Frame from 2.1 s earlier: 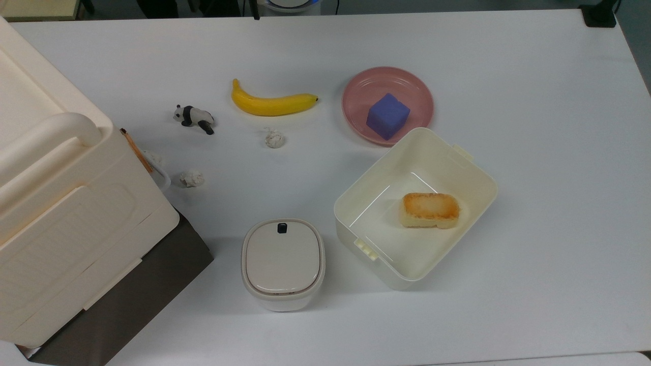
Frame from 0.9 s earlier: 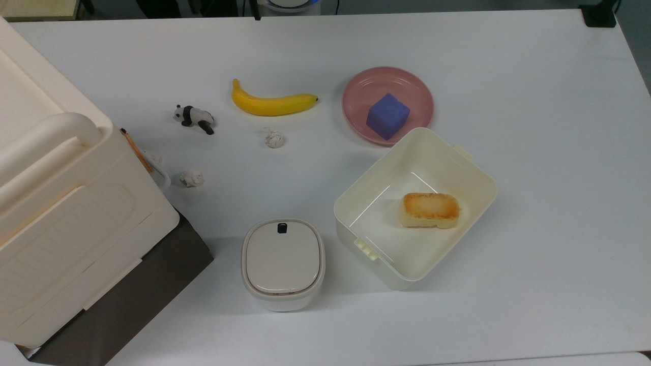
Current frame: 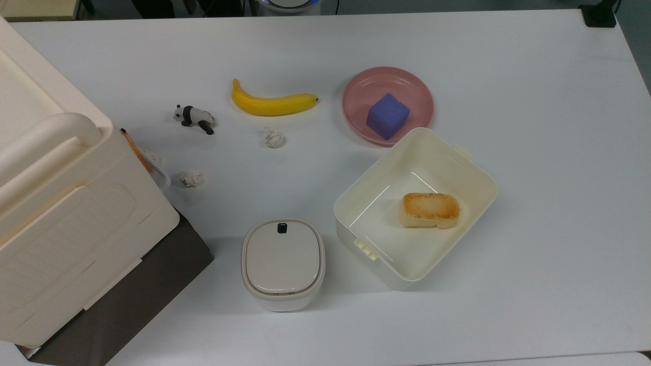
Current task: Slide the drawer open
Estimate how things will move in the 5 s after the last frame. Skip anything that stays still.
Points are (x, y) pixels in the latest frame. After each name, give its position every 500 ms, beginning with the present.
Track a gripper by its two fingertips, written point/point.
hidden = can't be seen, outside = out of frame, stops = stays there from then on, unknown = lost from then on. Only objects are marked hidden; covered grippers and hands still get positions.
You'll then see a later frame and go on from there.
gripper: (195, 11)/(253, 13) (195, 11)/(254, 13) (192, 14)/(249, 16) (133, 39)/(193, 36) (102, 74)/(160, 67) (108, 109)/(164, 101) (121, 125)/(174, 119) (115, 129)/(170, 127) (113, 134)/(167, 134) (114, 135)/(167, 135) (118, 139)/(171, 138)

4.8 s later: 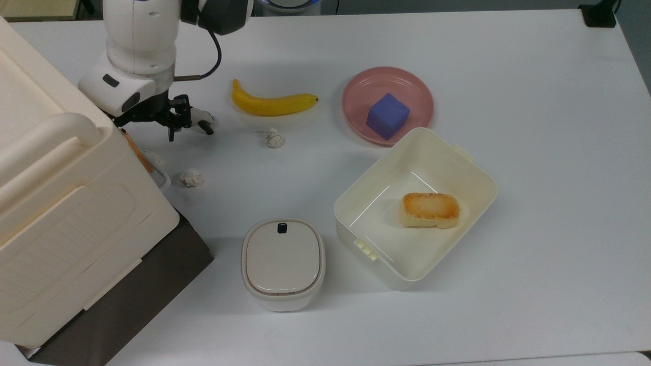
brown wooden drawer with white handle: hidden (81, 205) (92, 198) (106, 186) (117, 177) (124, 172) stops
gripper: (116, 138)/(169, 137) (136, 145)/(188, 144) (150, 141)/(201, 139) (167, 130)/(217, 128) (180, 121)/(229, 117) (188, 110)/(237, 106) (191, 105)/(243, 103) (187, 80)/(237, 95) (185, 40)/(230, 66) (188, 27)/(238, 49) (189, 30)/(243, 48)

